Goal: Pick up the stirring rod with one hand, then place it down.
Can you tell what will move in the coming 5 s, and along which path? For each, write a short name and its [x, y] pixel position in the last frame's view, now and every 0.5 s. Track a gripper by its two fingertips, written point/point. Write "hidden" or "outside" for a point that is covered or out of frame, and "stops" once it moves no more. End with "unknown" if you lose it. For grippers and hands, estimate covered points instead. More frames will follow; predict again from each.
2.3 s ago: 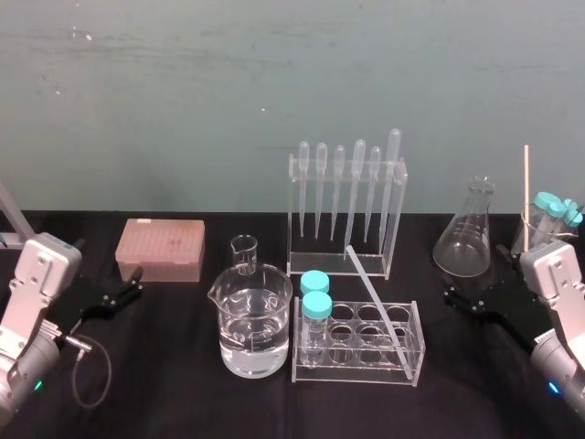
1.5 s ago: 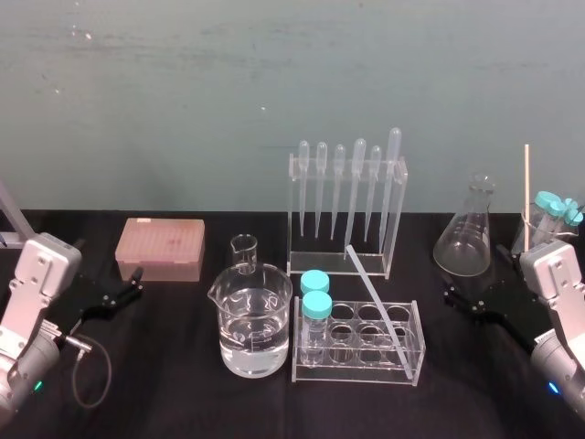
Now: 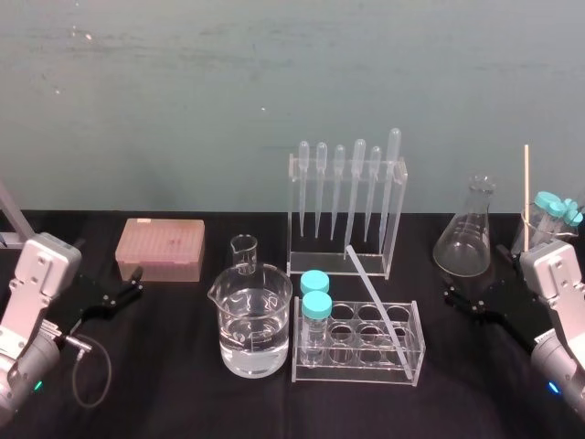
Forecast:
translucent white stirring rod: [379, 313] [379, 313] [379, 313] [379, 313] [379, 313] [379, 313] [379, 313] [381, 313] [383, 302] [394, 209] [409, 226]
robot's right gripper: [444, 274]/[494, 249] [453, 250]/[507, 224] [392, 232]/[444, 190] [333, 273]/[372, 232] [330, 287]/[364, 256] [330, 286]/[362, 255] [337, 278]/[355, 261] [347, 273]/[351, 270] [353, 260]/[356, 257] [374, 163]/[378, 160] [394, 181]/[397, 177]

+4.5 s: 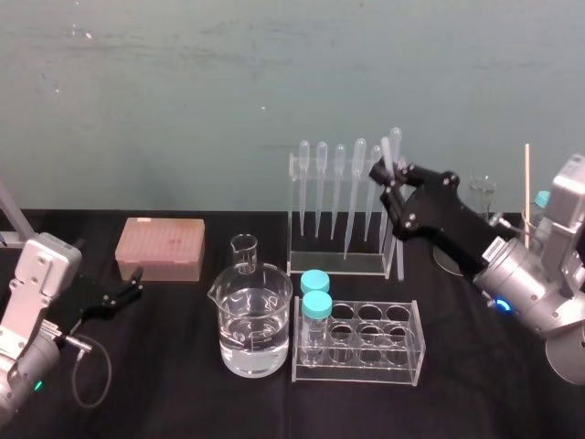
translucent white stirring rod: [394, 209] [409, 226] [409, 229] stops
robot's right gripper: [374, 163]/[378, 160] [394, 181]/[397, 177] stops

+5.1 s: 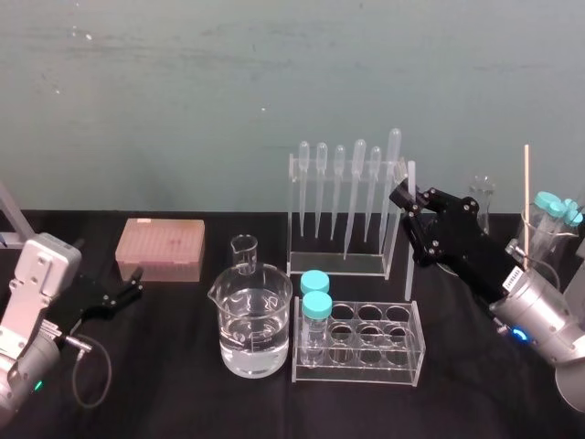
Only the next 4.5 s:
translucent white stirring rod: [410, 231] [406, 260] [391, 280] [386, 291] [382, 300] [381, 303] [379, 313] stops
robot's right gripper: [395, 187]/[399, 183] [388, 215]/[391, 211] [370, 238]/[373, 234] [359, 255]/[362, 252] [357, 259]/[360, 255] [354, 259]/[361, 250] [345, 267]/[365, 241] [349, 238]/[383, 195] [407, 230]/[449, 199] [400, 289]/[439, 260]

